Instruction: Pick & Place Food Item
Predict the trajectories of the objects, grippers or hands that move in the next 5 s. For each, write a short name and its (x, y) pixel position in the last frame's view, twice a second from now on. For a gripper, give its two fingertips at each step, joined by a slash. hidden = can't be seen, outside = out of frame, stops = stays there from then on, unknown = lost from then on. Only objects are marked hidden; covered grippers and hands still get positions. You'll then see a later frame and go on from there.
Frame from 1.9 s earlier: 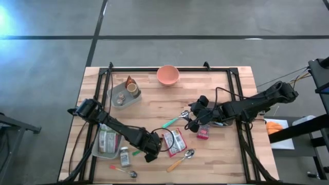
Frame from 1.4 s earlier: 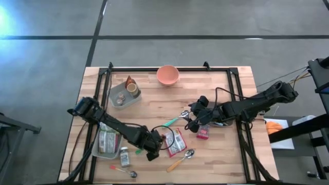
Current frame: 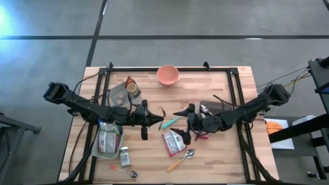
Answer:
green-handled bronze spoon: (162, 119) (164, 121) (164, 120) (165, 119) (165, 118) (168, 117) (193, 105) (210, 104) (215, 106) (214, 111) (215, 116)
robot's left gripper: (163, 119)/(163, 119) (166, 122)/(166, 122) (166, 122)/(166, 122) (166, 120)/(166, 120) (166, 118)/(166, 118) (166, 118)/(166, 125) (164, 119)/(164, 129) stops
robot's right gripper: (170, 128)/(173, 114) (158, 124)/(163, 111) (158, 124)/(163, 110) (161, 120)/(162, 116) (163, 118)/(163, 118) (165, 119)/(165, 119) (193, 107)/(193, 107) (212, 111)/(212, 111) (219, 113)/(219, 113) (219, 117)/(219, 117) (220, 120)/(220, 120)

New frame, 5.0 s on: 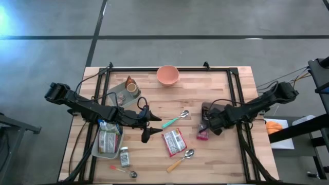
green-handled bronze spoon: (215, 116) (214, 118) (214, 119) (213, 121) (213, 122) (213, 123) (213, 123) (213, 123) hidden hidden hidden
robot's left gripper: (162, 121)/(163, 131) (162, 121)/(163, 131) (162, 121)/(162, 131) (162, 121)/(162, 131) (162, 121)/(162, 131) (161, 121)/(162, 131) (158, 122)/(160, 131) (158, 126)/(158, 136) (161, 127)/(159, 137) (163, 131)/(161, 140) (164, 132)/(162, 138)
robot's right gripper: (220, 120)/(220, 120) (218, 122)/(218, 122) (218, 123)/(218, 123) (216, 125)/(220, 121) (216, 125)/(220, 119) (214, 122)/(219, 116) (205, 126)/(209, 119) (203, 126)/(207, 119) (196, 125)/(200, 117) stops

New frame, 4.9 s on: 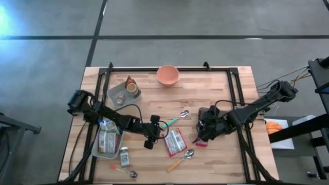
red and white snack packet: (174, 142) (174, 142) (174, 142) (174, 142) (174, 142) (172, 141) (159, 140) (144, 142) (129, 141) (111, 137) (105, 141)
robot's left gripper: (164, 132)/(162, 138) (164, 130)/(161, 140) (165, 131)/(162, 141) (165, 135)/(163, 140) (164, 137)/(163, 137) (161, 136)/(161, 136) (153, 132)/(153, 132) (137, 135)/(137, 135) (122, 133)/(122, 133) (104, 131)/(104, 131) (92, 136)/(92, 136)

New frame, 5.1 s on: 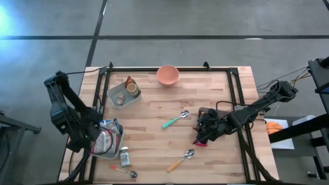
red and white snack packet: (103, 142) (105, 145) stops
robot's left gripper: (93, 136)/(93, 136) (99, 138)/(99, 138) (100, 140)/(100, 140) (99, 140)/(99, 140) (99, 139)/(99, 139) (100, 134)/(97, 140) (108, 132)/(104, 139) (126, 144)/(121, 150) (133, 150)/(125, 158) (134, 157)/(124, 166) (131, 159)/(121, 166)

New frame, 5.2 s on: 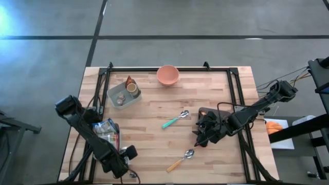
spice jar with white cap: (125, 157) (127, 156) (130, 156) (135, 156) (150, 143) (158, 132) (160, 129) (162, 128) (163, 128) (164, 128) (167, 129)
robot's left gripper: (131, 158)/(120, 165) (133, 157)/(124, 161) (133, 158)/(127, 160) (139, 158)/(134, 162) (155, 139)/(155, 147) (160, 127)/(161, 135) (161, 126)/(163, 133) (165, 126)/(165, 133) (164, 126)/(165, 133) (165, 126)/(165, 134) (165, 126)/(166, 137)
robot's right gripper: (192, 132)/(196, 125) (192, 132)/(196, 125) (192, 132)/(195, 125) (192, 132)/(195, 125) (186, 138)/(187, 129) (183, 137)/(182, 126) (176, 134)/(176, 120) (168, 133)/(169, 119) (163, 135)/(163, 123) (164, 134)/(164, 126) (166, 134)/(166, 126)

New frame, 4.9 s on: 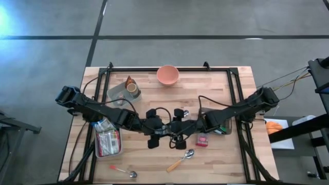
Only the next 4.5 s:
spice jar with white cap: (166, 129) (172, 132) (180, 132) (193, 130) (192, 130) (189, 132) (187, 129) (187, 130) (185, 131) (183, 132)
robot's left gripper: (165, 126)/(166, 136) (166, 126)/(169, 138) (175, 125)/(176, 137) (176, 125)/(174, 142) (176, 122)/(175, 140) (174, 115)/(174, 133) (175, 120)/(173, 138) (175, 120)/(172, 139) (175, 121)/(172, 140) (174, 123)/(171, 141)
robot's right gripper: (165, 134)/(165, 126) (174, 135)/(175, 127) (185, 137)/(186, 129) (198, 136)/(199, 127) (198, 136)/(200, 127) (194, 138)/(196, 128) (192, 135)/(194, 126) (193, 136)/(194, 127) (191, 137)/(192, 127) (189, 136)/(189, 126)

